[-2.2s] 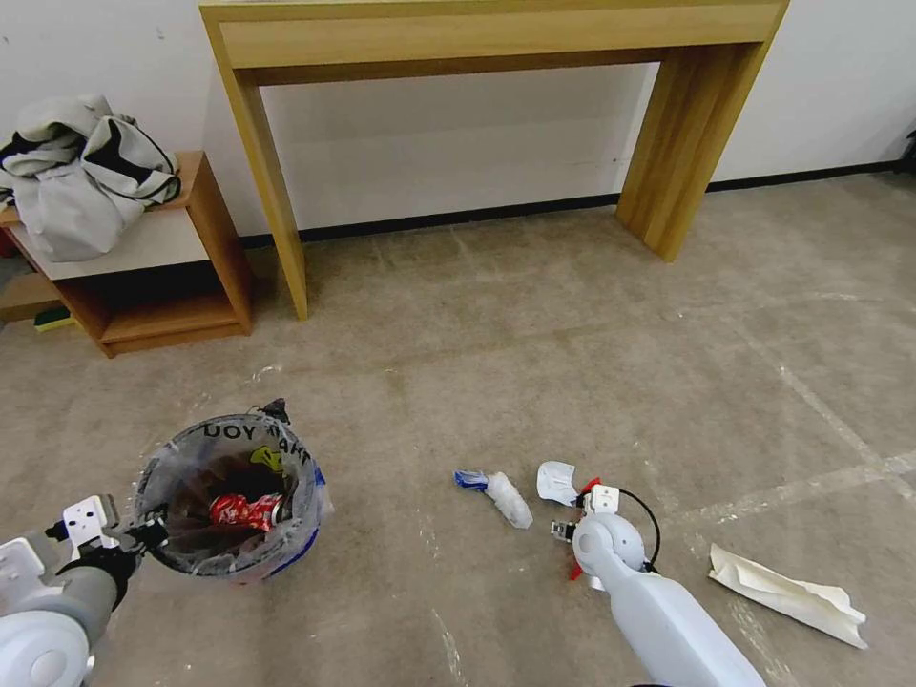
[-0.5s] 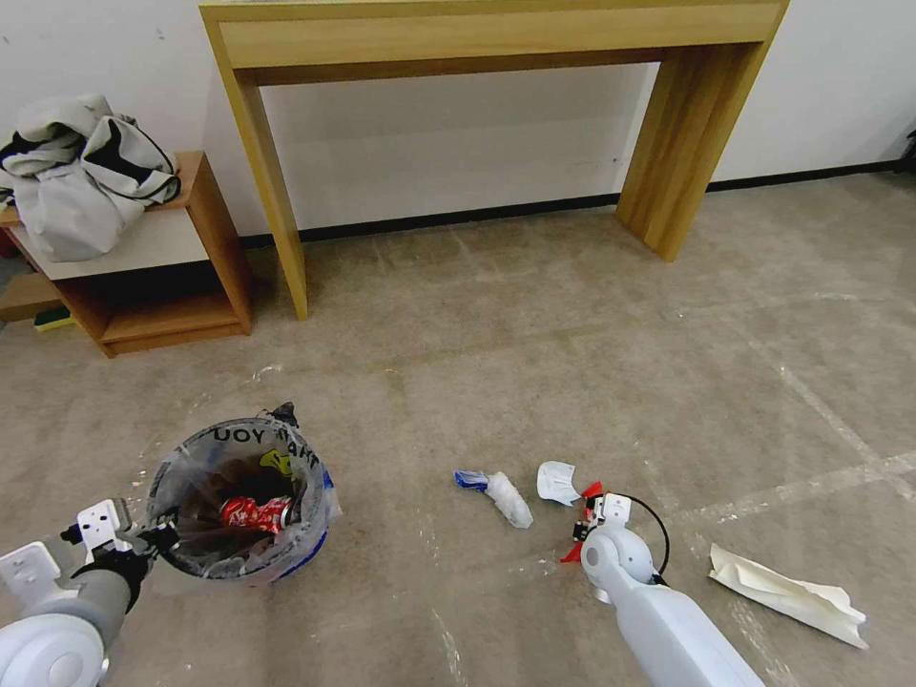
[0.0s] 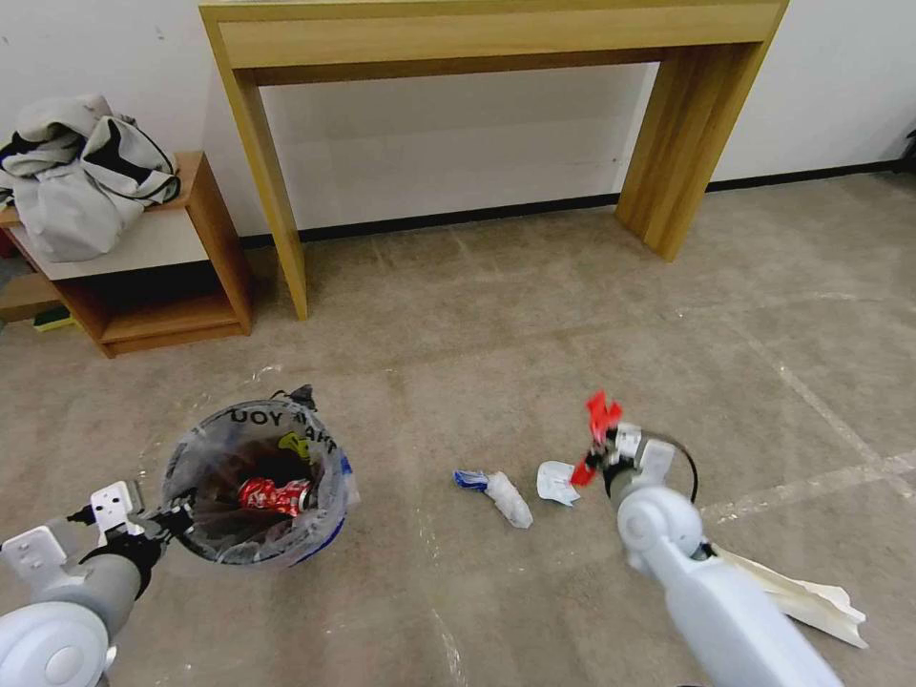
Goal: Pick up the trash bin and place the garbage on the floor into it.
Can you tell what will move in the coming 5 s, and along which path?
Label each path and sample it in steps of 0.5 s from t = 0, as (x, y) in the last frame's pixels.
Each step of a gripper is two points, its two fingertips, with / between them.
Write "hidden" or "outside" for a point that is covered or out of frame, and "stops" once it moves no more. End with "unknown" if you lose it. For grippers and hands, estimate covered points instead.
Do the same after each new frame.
trash bin with plastic liner: (259, 481) (324, 472) (357, 474) (356, 481) (351, 480) (348, 474) stops
red plastic bag: (597, 434) (540, 332) (443, 273) (331, 305) (296, 365) (308, 416) (315, 431) (318, 433) (327, 443) (332, 451) (327, 454)
robot's left gripper: (192, 492)/(193, 492) (271, 468)/(272, 468) (295, 471)/(296, 471) (292, 473)/(293, 473) (289, 472)/(289, 472) (289, 471)/(290, 471) (290, 470)/(291, 470) (291, 469)/(292, 469) (289, 469)/(290, 468) (289, 470)/(290, 469) (278, 470)/(278, 470)
robot's right gripper: (597, 441)/(597, 441) (539, 315)/(539, 315) (427, 264)/(427, 264) (309, 314)/(309, 314) (301, 398)/(301, 398) (311, 423)/(311, 423) (315, 432)/(314, 432) (329, 421)/(313, 437) (350, 403)/(305, 449) (361, 391)/(308, 448) (395, 256)/(329, 301)

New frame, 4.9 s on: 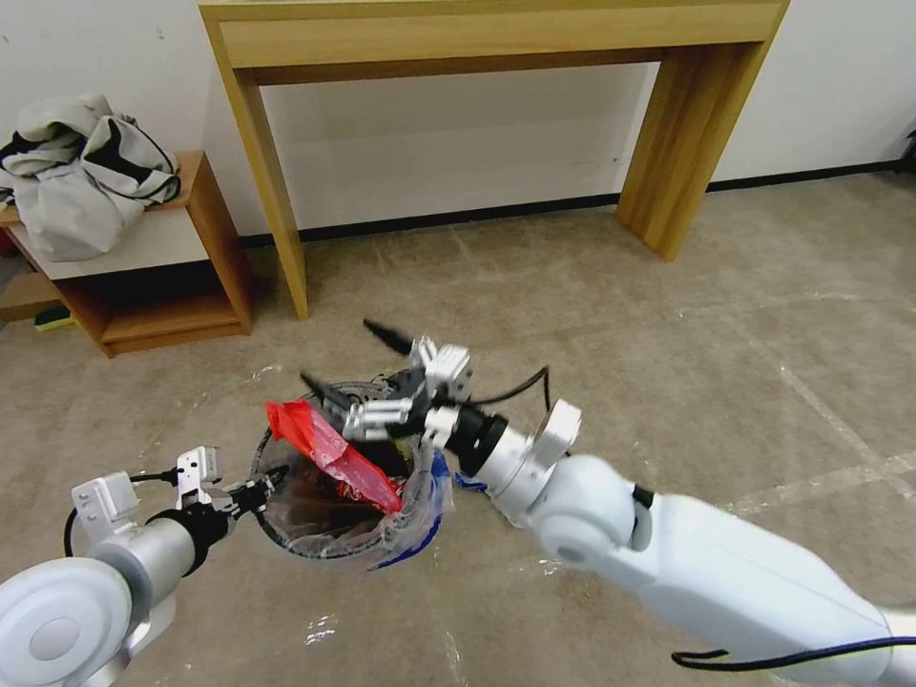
trash bin with plastic liner: (349, 471) (331, 472) (312, 474) (299, 476) (286, 479) (281, 480) (275, 481) (276, 483) (278, 485) stops
red plastic bag: (331, 454) (314, 455) (298, 457) (284, 461) (270, 465) (265, 467) (259, 469) (260, 471) (262, 474) stops
robot's left gripper: (283, 470)/(284, 470) (264, 472)/(265, 471) (248, 476)/(249, 476) (235, 479)/(236, 479) (220, 489)/(221, 489) (214, 491)/(215, 490) (209, 493)/(210, 493) (208, 497)/(209, 496) (211, 498)/(212, 497) (210, 504)/(211, 503) (207, 504)/(208, 504)
robot's right gripper: (377, 300)/(314, 351) (525, 186)/(463, 208) (625, 220)/(564, 227) (664, 251)/(597, 260) (618, 308)/(555, 316) (608, 441)/(553, 445) (597, 490)/(547, 496) (566, 488)/(522, 494) (570, 478)/(530, 484) (559, 476)/(528, 482) (547, 473)/(533, 475)

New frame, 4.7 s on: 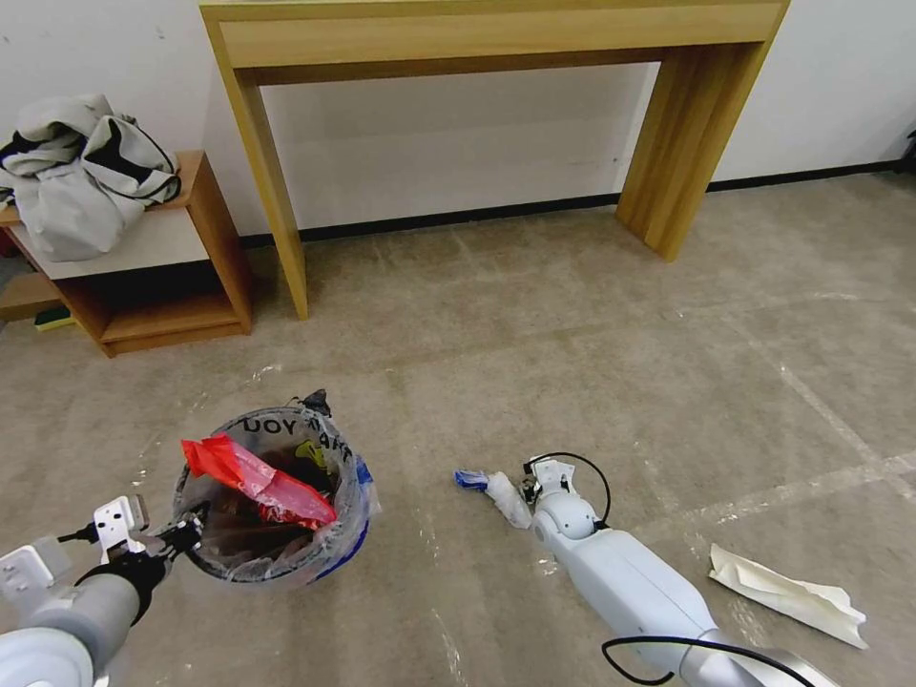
trash bin with plastic liner: (273, 492) (276, 489) (281, 484) (285, 480) (300, 477) (317, 477) (326, 474) (323, 468) (323, 464) (325, 467) (329, 469)
red plastic bag: (258, 481) (259, 478) (265, 471) (269, 467) (284, 463) (302, 460) (312, 456) (311, 453) (312, 452) (313, 458) (313, 459)
small white paper: (557, 482) (552, 481) (552, 465) (524, 389) (458, 324) (364, 335) (300, 378) (303, 429) (313, 448) (319, 459) (316, 468)
robot's left gripper: (206, 506)/(207, 506) (209, 503)/(210, 503) (215, 496)/(215, 496) (215, 491)/(215, 490) (234, 488)/(235, 488) (261, 481)/(261, 481) (261, 473)/(262, 473) (259, 468)/(260, 467) (262, 465)/(263, 465) stops
robot's right gripper: (553, 473)/(528, 478) (543, 473)/(539, 474) (544, 462)/(544, 462) (545, 390)/(545, 390) (444, 297)/(443, 297) (330, 292)/(330, 292) (286, 378)/(286, 378) (293, 432)/(292, 433) (298, 455)/(297, 455) (304, 466)/(304, 466) (301, 469)/(299, 471)

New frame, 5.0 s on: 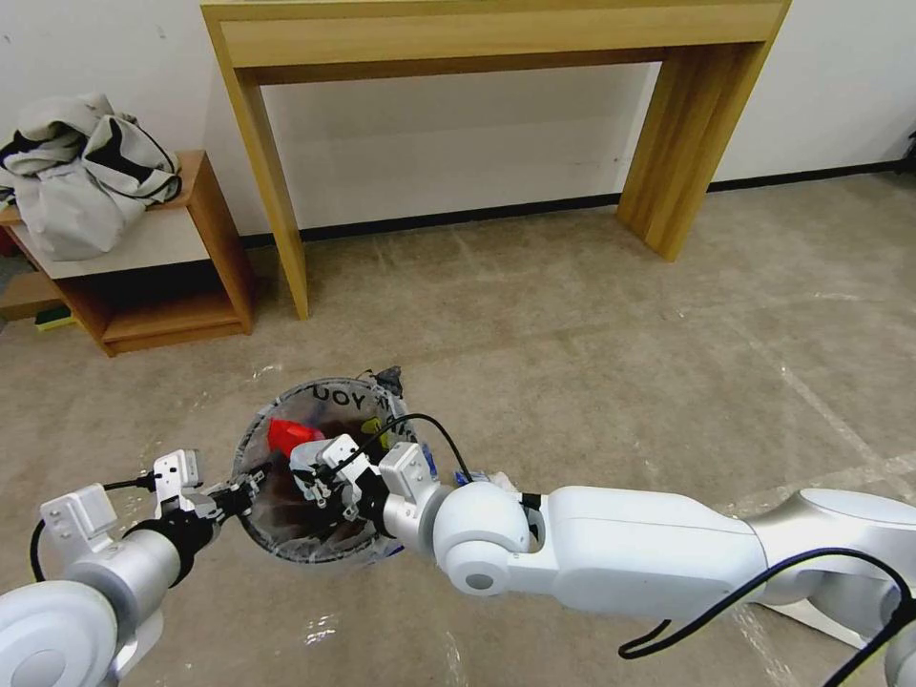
trash bin with plastic liner: (329, 469) (325, 469) (323, 468) (324, 469) (326, 477) (324, 476) (322, 472) (321, 472) (315, 474) (306, 471) (282, 471)
red plastic bag: (313, 459) (306, 458) (299, 454) (298, 456) (298, 461) (295, 460) (291, 457) (288, 461) (282, 461) (273, 458) (248, 461)
small white paper: (316, 468) (334, 454) (344, 442) (344, 478) (345, 495) (346, 496) (348, 495) (346, 492) (341, 492) (334, 489) (309, 491)
robot's left gripper: (267, 468)/(268, 467) (262, 470)/(263, 469) (259, 468)/(260, 468) (261, 467)/(261, 466) (263, 467)/(264, 466) (262, 468)/(263, 468) (259, 469)/(260, 468) (257, 470)/(258, 469) (250, 472)/(251, 471) (240, 469)/(240, 469) (209, 469)/(210, 469)
robot's right gripper: (301, 469)/(299, 471) (326, 445)/(290, 477) (341, 434)/(282, 487) (354, 467)/(295, 524) (369, 488)/(313, 548) (370, 454)/(311, 510) (348, 404)/(278, 455) (325, 368)/(248, 412) (428, 208)/(363, 212) (608, 127)/(548, 120) (652, 206)/(592, 203)

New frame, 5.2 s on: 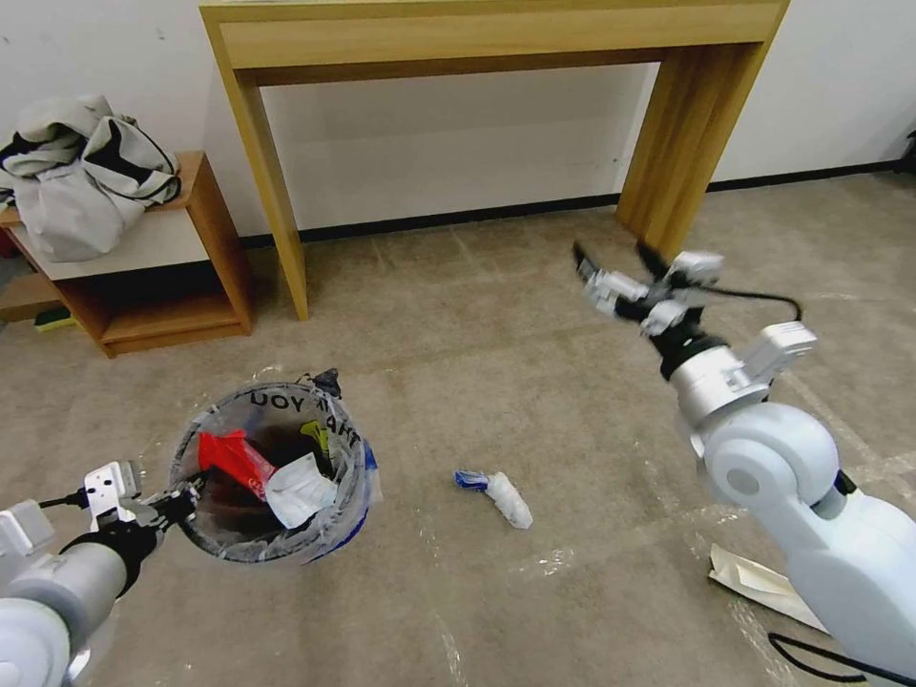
blue and white plastic wrapper: (497, 495) (497, 495) (497, 495) (497, 495) (497, 495) (496, 495) (493, 494) (493, 493) (495, 481) (497, 465) (498, 464)
robot's right gripper: (637, 257)/(574, 260) (563, 390)/(508, 411) (561, 467)/(516, 494) (541, 487)/(502, 514) (533, 487)/(499, 512) (522, 485)/(491, 507) (512, 489)/(493, 502) (510, 495)/(505, 498) (512, 476)/(512, 477) (514, 471)/(513, 471) (514, 468)/(513, 468)

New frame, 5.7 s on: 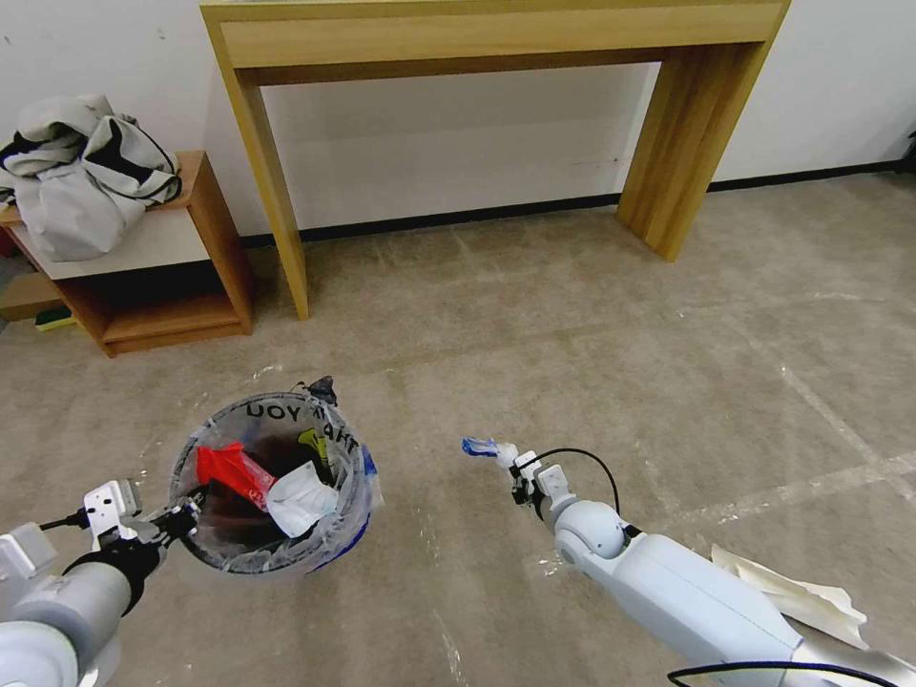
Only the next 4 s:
red plastic bag: (236, 474) (238, 474) (241, 474) (247, 474) (251, 471) stops
blue and white plastic wrapper: (499, 462) (494, 429) (470, 338) (378, 281) (290, 361) (265, 429) (259, 464) (266, 464) (279, 464)
robot's left gripper: (204, 490)/(205, 489) (207, 488)/(207, 488) (210, 491)/(211, 490) (218, 488)/(219, 488) (222, 485)/(223, 485) stops
robot's right gripper: (515, 467)/(515, 467) (512, 446)/(512, 446) (493, 336)/(493, 336) (389, 292)/(389, 292) (306, 382)/(306, 382) (298, 452)/(298, 452) (291, 471)/(290, 471) (301, 469)/(301, 469) (324, 452)/(303, 468)

